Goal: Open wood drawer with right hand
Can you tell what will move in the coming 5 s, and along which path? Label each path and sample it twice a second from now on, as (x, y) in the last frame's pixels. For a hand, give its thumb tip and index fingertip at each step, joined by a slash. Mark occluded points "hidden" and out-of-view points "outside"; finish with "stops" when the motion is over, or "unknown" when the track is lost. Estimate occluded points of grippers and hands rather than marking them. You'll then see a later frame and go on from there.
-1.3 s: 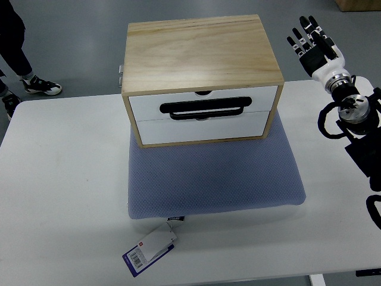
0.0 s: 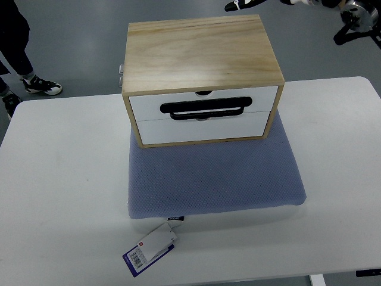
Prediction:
white-fronted wooden drawer with black handle: (204, 104) (204, 104) (204, 104) (204, 104) (204, 104) (204, 106) (204, 109) (203, 114) (203, 117) (205, 120) (206, 121)
black and white robot hand: (226, 8)/(217, 0) (204, 84)/(172, 60) (196, 136)/(155, 103) (206, 138)/(167, 109) (217, 141)/(182, 110) (223, 148)/(189, 116) (228, 156)/(195, 124) (229, 165)/(193, 135) (234, 173)/(193, 143) (238, 178)/(195, 147) (241, 178)/(196, 147)

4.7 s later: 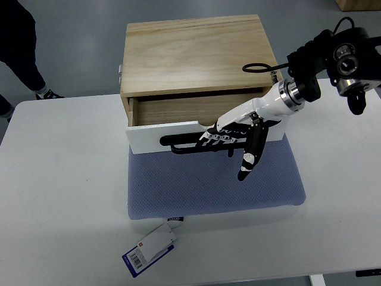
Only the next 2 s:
black and white robot hand: (240, 179)/(195, 148) (242, 177)/(197, 146) (245, 163)/(201, 131) (253, 73)/(223, 39) outside

